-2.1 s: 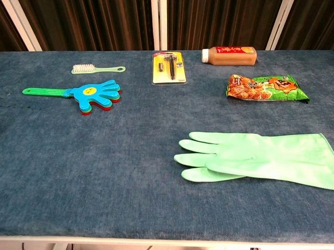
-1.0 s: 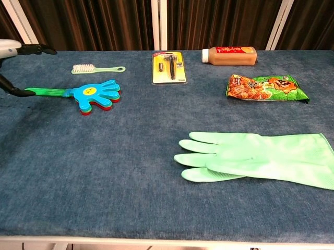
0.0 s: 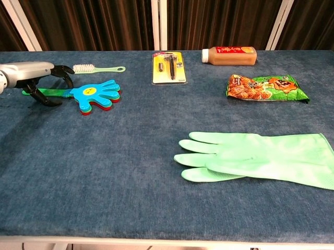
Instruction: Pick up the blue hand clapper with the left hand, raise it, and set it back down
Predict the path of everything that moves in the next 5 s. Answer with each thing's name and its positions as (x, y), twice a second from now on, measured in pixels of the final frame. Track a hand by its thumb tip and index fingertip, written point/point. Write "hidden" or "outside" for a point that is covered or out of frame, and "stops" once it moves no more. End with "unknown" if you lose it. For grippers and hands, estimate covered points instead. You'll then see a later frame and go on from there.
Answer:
blue hand clapper with green handle: (80, 95) (77, 95) (74, 89) (67, 85) (62, 83) (57, 74) (50, 69) (48, 69) (47, 60) (37, 41) (21, 22)
left robot hand: (62, 103)/(75, 73) (62, 101)/(74, 75) (60, 95)/(66, 85) (56, 98)/(58, 85) (58, 101)/(57, 81) (58, 97)/(56, 71) (55, 96)/(54, 64) (52, 94)/(44, 70) (53, 86)/(41, 65) (48, 60)/(44, 49) (34, 26)/(41, 22)

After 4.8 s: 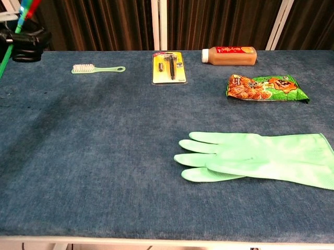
blue hand clapper with green handle: (21, 22) hidden (52, 77) (39, 34) hidden (52, 57) (53, 63) (27, 35) (24, 28) (59, 75) (67, 76)
left robot hand: (40, 41)/(47, 33) (26, 3)/(32, 6) (41, 65)/(42, 55) (41, 55)/(50, 40) outside (52, 76)/(44, 60) (51, 82)/(45, 66) (40, 44)/(41, 38) (41, 35)/(43, 31) (56, 91)/(52, 75) (65, 90)/(60, 75)

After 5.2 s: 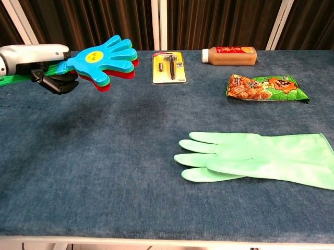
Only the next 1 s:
blue hand clapper with green handle: (75, 64) (89, 109) (91, 109)
left robot hand: (78, 82)/(69, 65) (77, 114)/(104, 73) (30, 88)/(60, 30)

